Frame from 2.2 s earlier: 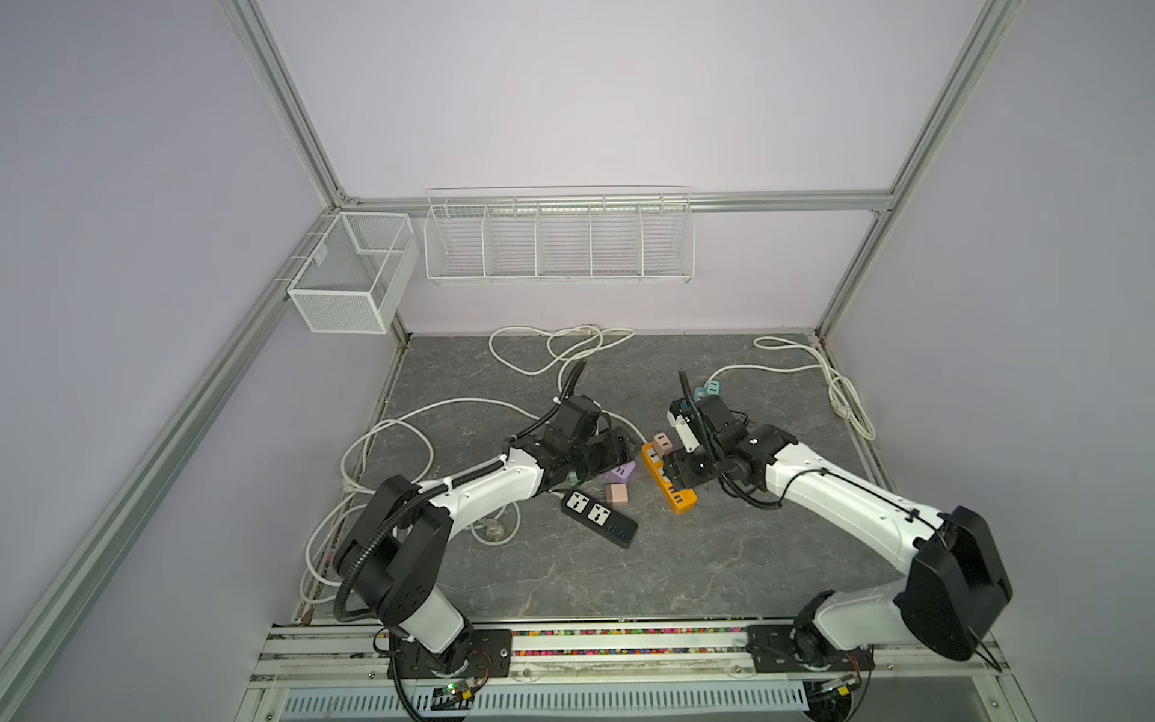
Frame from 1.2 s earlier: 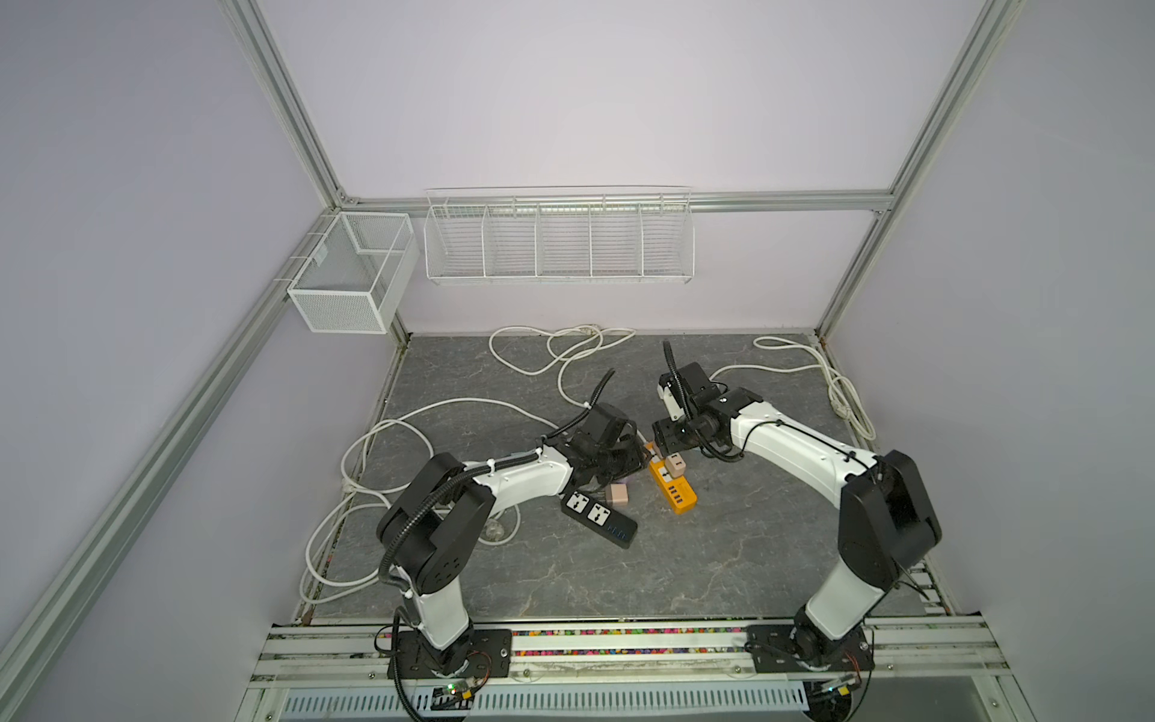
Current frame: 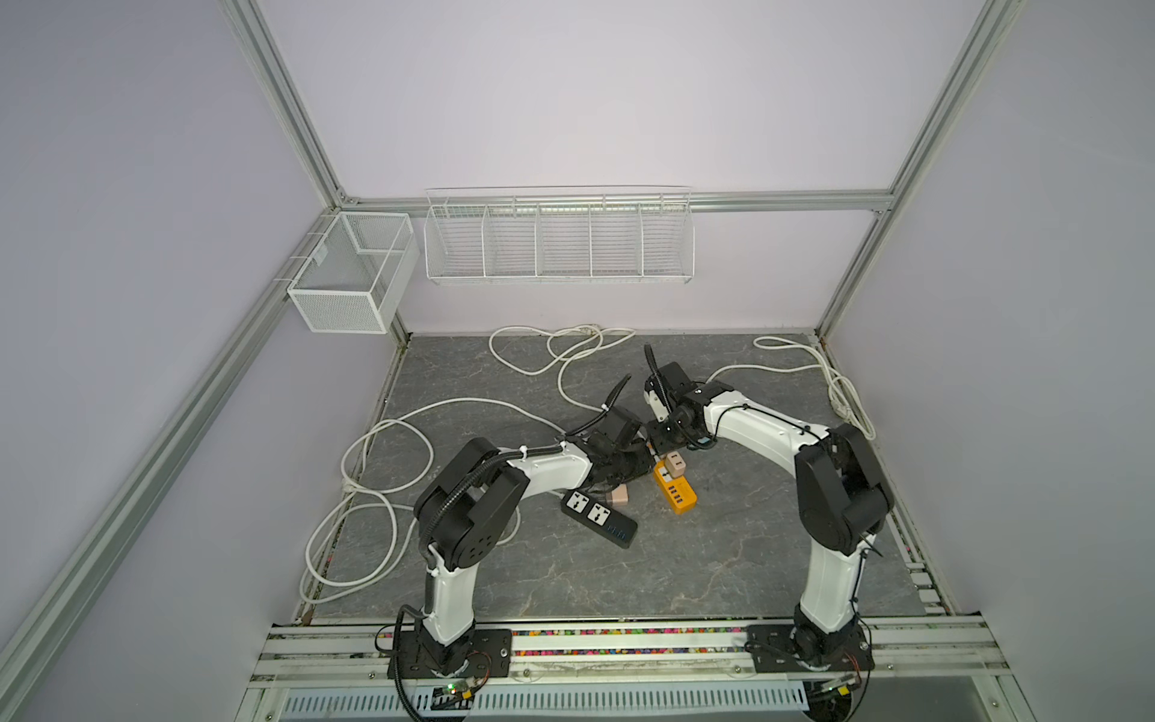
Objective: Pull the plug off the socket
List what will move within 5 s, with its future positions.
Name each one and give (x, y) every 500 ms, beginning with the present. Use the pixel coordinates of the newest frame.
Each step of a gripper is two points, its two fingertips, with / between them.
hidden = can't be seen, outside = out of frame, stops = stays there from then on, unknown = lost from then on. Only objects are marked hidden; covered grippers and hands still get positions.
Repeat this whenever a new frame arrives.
left gripper: (653, 469)/(644, 449) (654, 469)/(645, 450) (655, 469)/(646, 451) (655, 469)/(646, 451) (655, 469)/(646, 451) (655, 469)/(646, 451) (654, 469)/(645, 451) (653, 469)/(644, 451) (648, 471)/(641, 453) (638, 478)/(631, 459) (628, 495)/(624, 475)
right gripper: (659, 451)/(653, 435) (660, 452)/(654, 436) (661, 453)/(655, 438) (661, 453)/(655, 439) (661, 453)/(655, 439) (661, 453)/(655, 439) (660, 447)/(653, 431) (660, 440)/(652, 424) (672, 443)/(665, 427) (674, 472)/(667, 457) (662, 509)/(659, 493)

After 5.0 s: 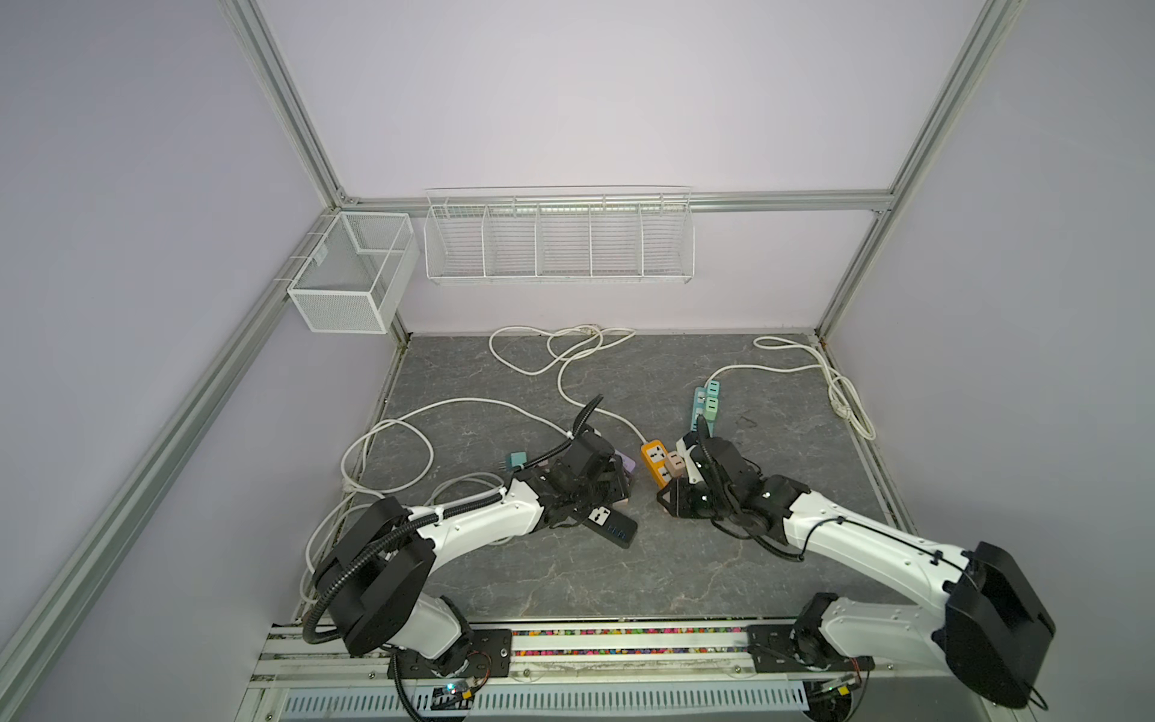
left gripper: (628, 495)/(624, 475) (631, 495)/(627, 475) (632, 495)/(628, 475) (632, 495)/(628, 475) (638, 490)/(632, 470) (649, 482)/(642, 462) (659, 478)/(651, 458) stops
right gripper: (662, 509)/(659, 493) (649, 520)/(648, 504) (645, 524)/(644, 508) (646, 527)/(646, 509) (653, 523)/(650, 501) (663, 501)/(658, 480) (674, 483)/(666, 461) (674, 474)/(664, 453) stops

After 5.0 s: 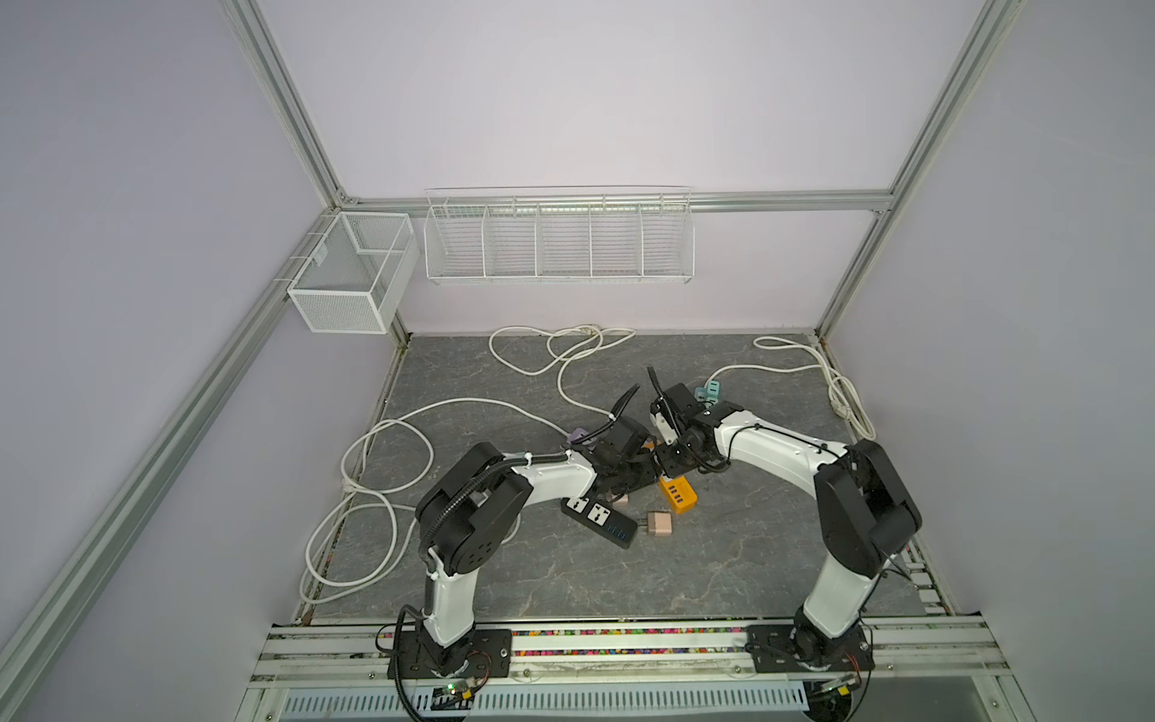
left gripper: (662, 478)/(653, 460) (662, 478)/(653, 460) (662, 480)/(653, 462) (661, 481)/(652, 462) (658, 482)/(649, 462) (642, 481)/(635, 461) (623, 486)/(618, 466) (610, 492)/(606, 472) stops
right gripper: (670, 475)/(662, 458) (670, 475)/(662, 458) (670, 475)/(662, 458) (676, 467)/(669, 451) (680, 463)/(673, 447) (678, 476)/(671, 460) (662, 484)/(657, 469) (650, 495)/(645, 481) (643, 500)/(640, 486) (641, 501)/(638, 484) (644, 495)/(642, 474)

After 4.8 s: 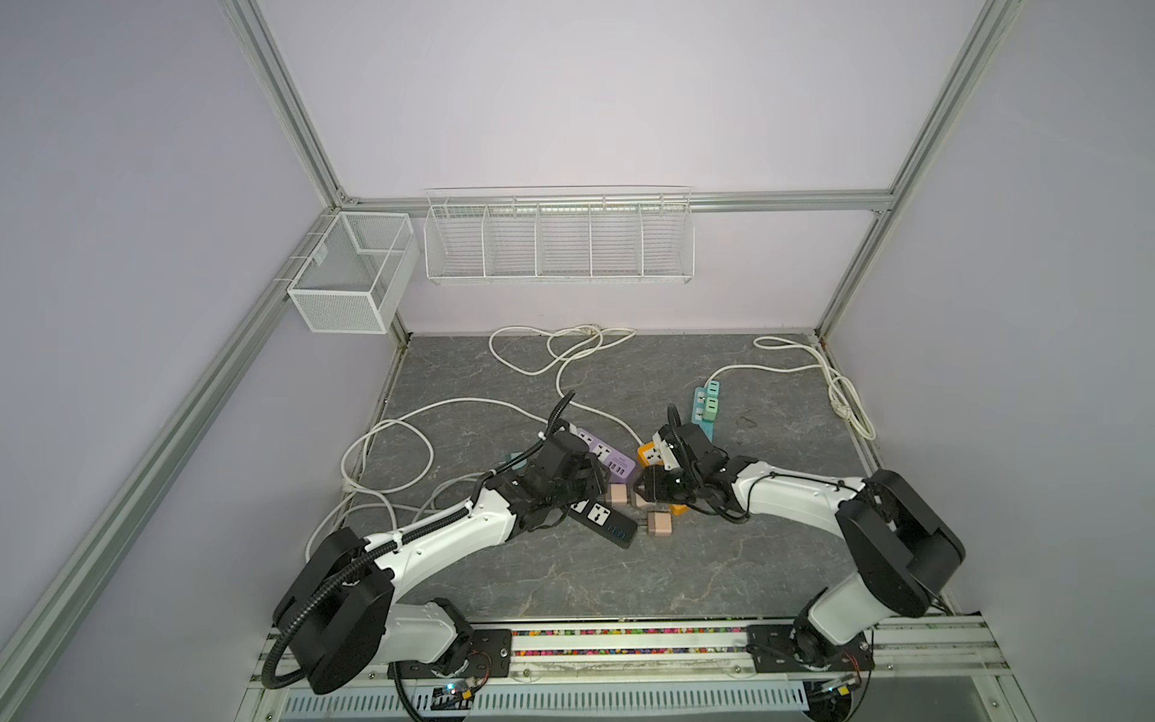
teal power strip: (704, 417) (704, 417) (704, 417) (704, 417) (704, 417) (704, 418) (708, 431) (715, 459) (715, 480) stops
left gripper: (605, 495)/(601, 475) (612, 487)/(606, 467) (630, 468)/(624, 448) (647, 454)/(638, 434) (653, 449)/(644, 431) (656, 448)/(647, 429) (657, 445)/(648, 425) (661, 444)/(652, 425) (671, 446)/(662, 426) (680, 447)/(671, 427) (693, 450)/(684, 430)
right gripper: (641, 502)/(637, 482) (656, 482)/(654, 460) (686, 455)/(686, 431) (679, 440)/(684, 418) (680, 438)/(694, 422) (684, 438)/(703, 429) (690, 450)/(710, 443) (698, 480)/(718, 473) (700, 498)/(718, 490) (712, 472)/(718, 453) (714, 450)/(718, 429)

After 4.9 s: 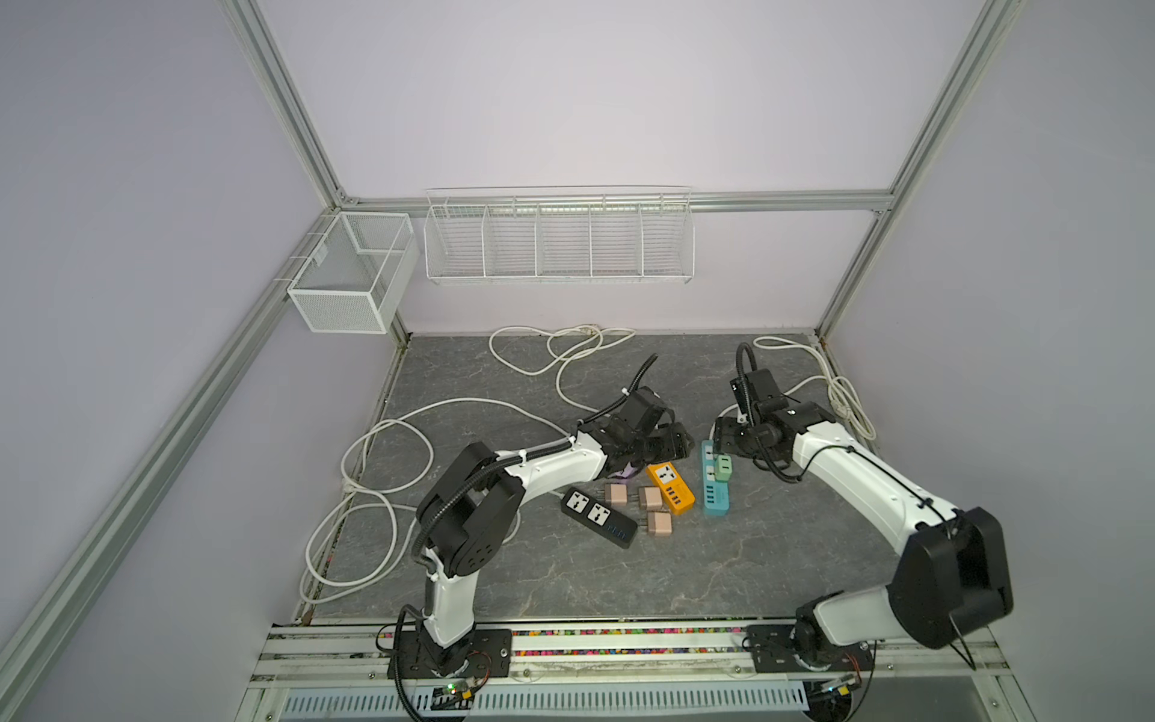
left gripper: (691, 449)/(682, 430) (700, 451)/(691, 433) (704, 453)/(697, 437) (705, 454)/(698, 438) stops

